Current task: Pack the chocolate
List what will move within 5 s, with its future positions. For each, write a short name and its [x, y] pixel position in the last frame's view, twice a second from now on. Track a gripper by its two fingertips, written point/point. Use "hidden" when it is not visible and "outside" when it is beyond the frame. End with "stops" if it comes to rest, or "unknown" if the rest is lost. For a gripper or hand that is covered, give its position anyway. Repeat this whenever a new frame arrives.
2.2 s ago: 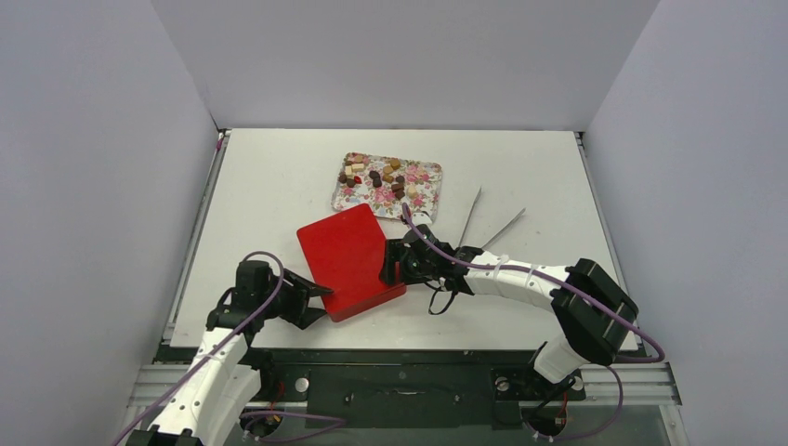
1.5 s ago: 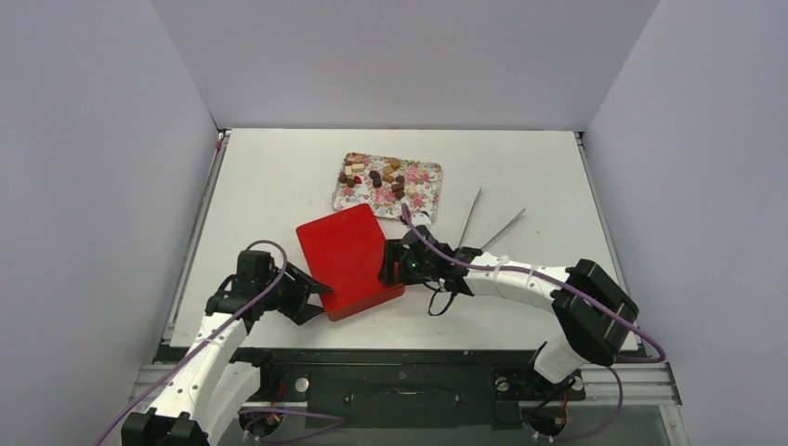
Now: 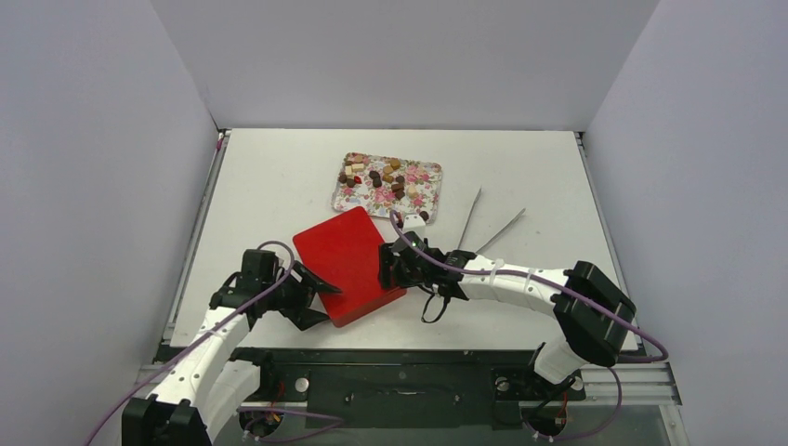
robot's left gripper: [330, 313]/[339, 292] [318, 306]/[332, 286] [308, 299]/[325, 280] [301, 288]/[322, 269] [305, 279]/[322, 266] [307, 270]/[318, 262] [307, 276]/[316, 269] stops
robot's right gripper: [381, 277]/[402, 274] [377, 282]/[397, 279] [371, 283]/[391, 280] [372, 273]/[393, 272] [369, 266]/[387, 266] [371, 266]/[388, 266] [370, 267]/[387, 267] [370, 269]/[387, 269] [369, 269]/[387, 268] [368, 268]/[386, 268] [369, 260]/[383, 264]

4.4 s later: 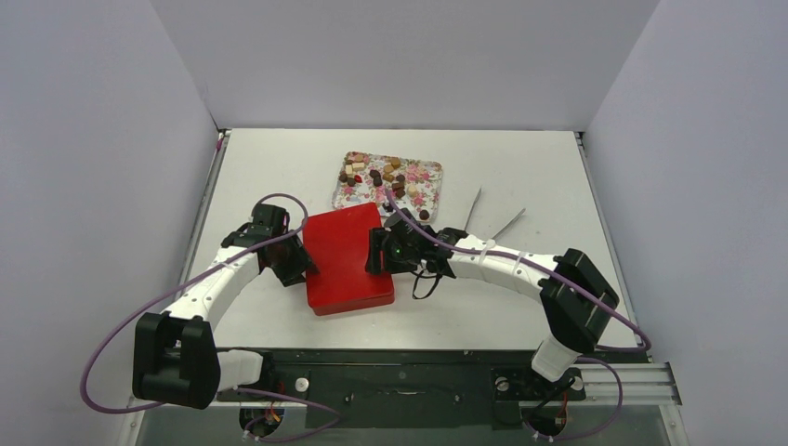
red box lid: [346, 254] [343, 253] [340, 253] [340, 254] [341, 254] [336, 253] [330, 251] [325, 250] [332, 254] [340, 257] [346, 261]
red box base: [347, 261] [345, 260] [341, 259] [341, 260] [342, 260] [338, 260] [333, 259] [329, 259] [335, 262] [342, 265] [348, 268]
robot's left gripper: [308, 278]/[316, 271] [306, 276]/[315, 270] [303, 275]/[314, 268] [301, 276]/[315, 266] [303, 277]/[317, 267] [299, 277]/[314, 267] [295, 275]/[310, 265] [289, 276]/[309, 263] [298, 283]/[316, 271] [307, 283]/[320, 275] [309, 281]/[320, 274]
robot's right gripper: [368, 268]/[386, 268] [369, 262]/[384, 266] [367, 259]/[380, 265] [366, 261]/[379, 267] [364, 263]/[380, 268] [360, 258]/[373, 265] [358, 252]/[368, 262] [354, 248]/[361, 258] [361, 259]/[373, 266] [370, 265]/[385, 269] [372, 267]/[388, 270]

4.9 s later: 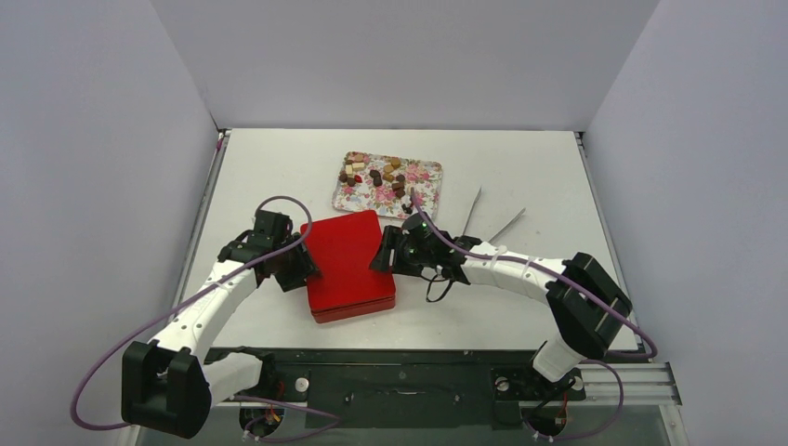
red box lid: [346, 260] [347, 263] [347, 264] [347, 265] [346, 264] [346, 264] [346, 264] [346, 264] [351, 270] [369, 267] [373, 266]
red box base: [347, 267] [348, 270] [348, 270] [348, 271] [347, 271] [347, 271] [347, 271] [347, 271] [352, 276] [370, 272] [374, 271]
robot's left gripper: [309, 281]/[320, 274] [308, 288]/[318, 282] [309, 289]/[319, 283] [307, 292]/[319, 284] [304, 287]/[319, 277] [289, 259]/[310, 246] [306, 191]/[314, 187] [312, 214]/[316, 213] [309, 242]/[312, 241] [311, 271]/[313, 270] [284, 232]/[296, 224]
robot's right gripper: [372, 267]/[388, 270] [370, 272]/[387, 274] [371, 273]/[389, 274] [371, 276]/[391, 276] [371, 275]/[393, 275] [377, 274]/[399, 274] [393, 326]/[396, 326] [379, 319]/[380, 319] [396, 304]/[398, 304] [423, 263]/[426, 265] [441, 252]/[445, 254]

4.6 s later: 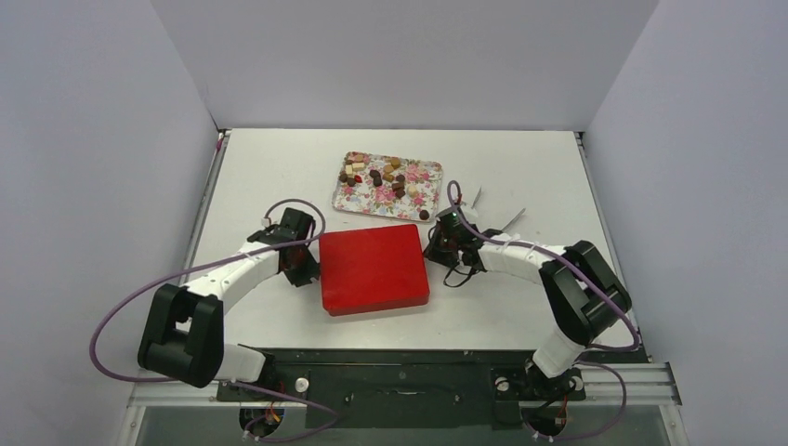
red box lid: [373, 266] [373, 266] [373, 268] [374, 275] [378, 280] [379, 281] [379, 281] [383, 283] [384, 285] [383, 282] [382, 279]
red box base: [374, 271] [374, 271] [374, 272] [374, 279] [378, 283] [379, 283] stops
robot's left gripper: [311, 279]/[315, 277] [296, 208]/[307, 202] [332, 222]/[339, 221] [332, 253]/[337, 253] [320, 263]/[330, 259] [315, 262]/[340, 255] [335, 275]/[357, 270] [340, 282]/[359, 275] stops
robot's right gripper: [425, 255]/[428, 256] [436, 276]/[438, 277] [402, 316]/[402, 316] [415, 300]/[416, 301] [436, 275]/[439, 277] [417, 283]/[430, 293] [403, 288]/[414, 296] [411, 292]/[418, 297] [413, 292]/[420, 297] [407, 286]/[415, 293] [402, 280]/[409, 287]

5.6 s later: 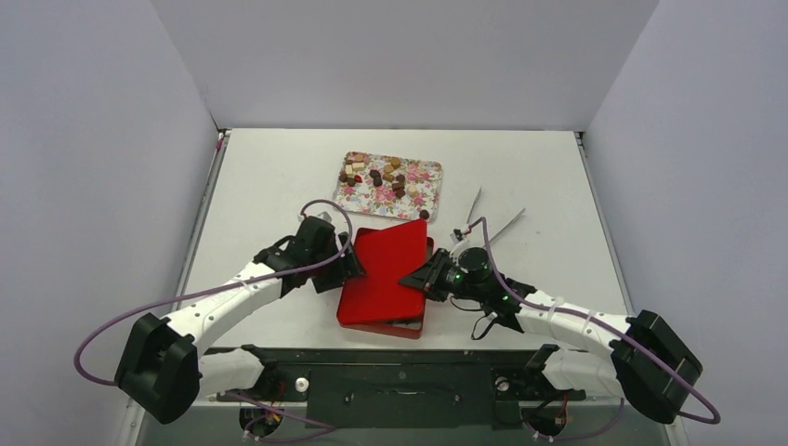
robot's left gripper: [343, 282]/[364, 273] [324, 247]/[346, 234] [322, 248]/[344, 236] [323, 264]/[344, 252] [317, 269]/[327, 263] [326, 283]/[332, 280] [340, 285]/[346, 282] [344, 281]/[350, 279] [346, 282]/[351, 280] [338, 280]/[347, 276] [330, 283]/[347, 274]
robot's right gripper: [400, 281]/[401, 282] [395, 280]/[396, 281] [387, 271]/[388, 272] [389, 274]/[389, 274] [396, 277]/[396, 278] [402, 276]/[404, 278] [412, 274]/[418, 281] [425, 279]/[433, 286] [435, 287]/[446, 295] [433, 294]/[447, 302] [428, 302]/[442, 309]

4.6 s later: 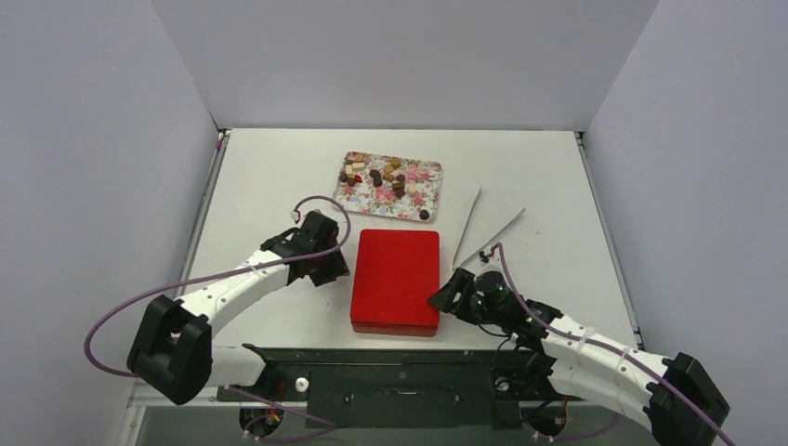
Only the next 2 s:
robot's left gripper: [336, 277]/[346, 273] [334, 293]/[352, 283] [349, 311]/[362, 301] [354, 305]/[361, 300] [346, 298]/[356, 292]

